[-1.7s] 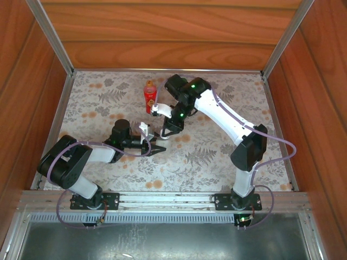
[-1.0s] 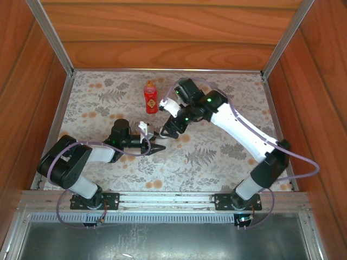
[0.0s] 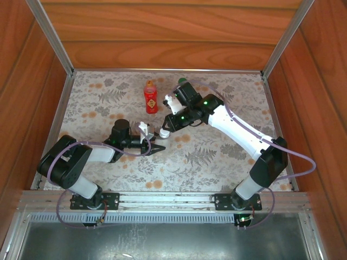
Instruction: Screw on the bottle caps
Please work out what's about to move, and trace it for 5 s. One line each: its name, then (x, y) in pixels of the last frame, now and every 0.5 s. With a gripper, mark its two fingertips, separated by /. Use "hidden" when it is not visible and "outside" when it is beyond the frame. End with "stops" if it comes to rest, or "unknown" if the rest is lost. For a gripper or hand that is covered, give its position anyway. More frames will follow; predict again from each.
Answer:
clear plastic bottle: (162, 143) (163, 143) (163, 144) (163, 144) (164, 144) (168, 137) (172, 129) (171, 148) (171, 151) (171, 129) (170, 139)
white bottle cap: (165, 133) (165, 133) (165, 133) (165, 133) (166, 133) (171, 125) (177, 116) (173, 135) (173, 137) (177, 116) (171, 127)
robot's left gripper: (164, 138)/(165, 147) (164, 139)/(165, 148) (165, 139)/(165, 148) (167, 141)/(167, 150) (168, 140)/(167, 150) (168, 129)/(171, 138) (174, 121)/(179, 129) (175, 139)/(174, 150) (176, 141)/(174, 153) (174, 120)/(179, 129) (172, 129)/(174, 140)
robot's right gripper: (163, 129)/(168, 127) (166, 135)/(170, 134) (169, 131)/(176, 126) (163, 139)/(165, 130) (164, 138)/(164, 130) (165, 126)/(169, 121) (174, 119)/(185, 116) (171, 143)/(174, 127) (169, 144)/(169, 135) (171, 117)/(179, 114) (169, 134)/(176, 120)

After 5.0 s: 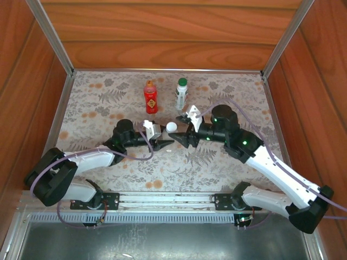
clear plastic bottle: (170, 139) (170, 147) (171, 152) (172, 142) (173, 130) (173, 142) (173, 149) (174, 143) (173, 132) stops
white bottle cap: (171, 127) (172, 134) (172, 138) (174, 128) (177, 117) (175, 128) (175, 135) (175, 128) (176, 119) stops
robot's left gripper: (172, 130)/(174, 141) (175, 142)/(173, 153) (176, 144)/(173, 154) (176, 136)/(175, 147) (174, 117)/(180, 125) (176, 132)/(177, 143) (178, 142)/(175, 152) (178, 136)/(177, 147) (174, 121)/(178, 130) (174, 122)/(178, 132) (175, 123)/(178, 133)
robot's right gripper: (169, 134)/(176, 120) (166, 146)/(167, 134) (166, 146)/(167, 134) (166, 136)/(169, 128) (172, 109)/(180, 106) (175, 127)/(183, 115) (171, 141)/(173, 130) (171, 134)/(173, 127) (172, 117)/(178, 113) (177, 122)/(188, 109) (171, 122)/(181, 113)

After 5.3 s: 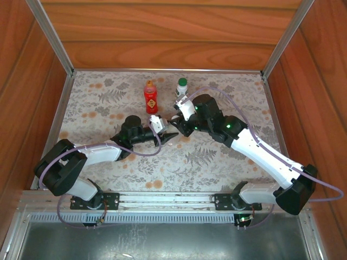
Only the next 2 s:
clear plastic bottle: (173, 132) (179, 128) (174, 121) (172, 119) (171, 119)
white bottle cap: (176, 120) hidden hidden hidden (172, 107)
robot's left gripper: (175, 124)/(178, 133) (167, 120)/(175, 139) (144, 123)/(157, 138) (134, 120)/(149, 133) (99, 108)/(119, 113)
robot's right gripper: (171, 122)/(176, 117) (176, 119)/(182, 114) (169, 106)/(175, 102) (164, 108)/(175, 102) (189, 102)/(209, 95)

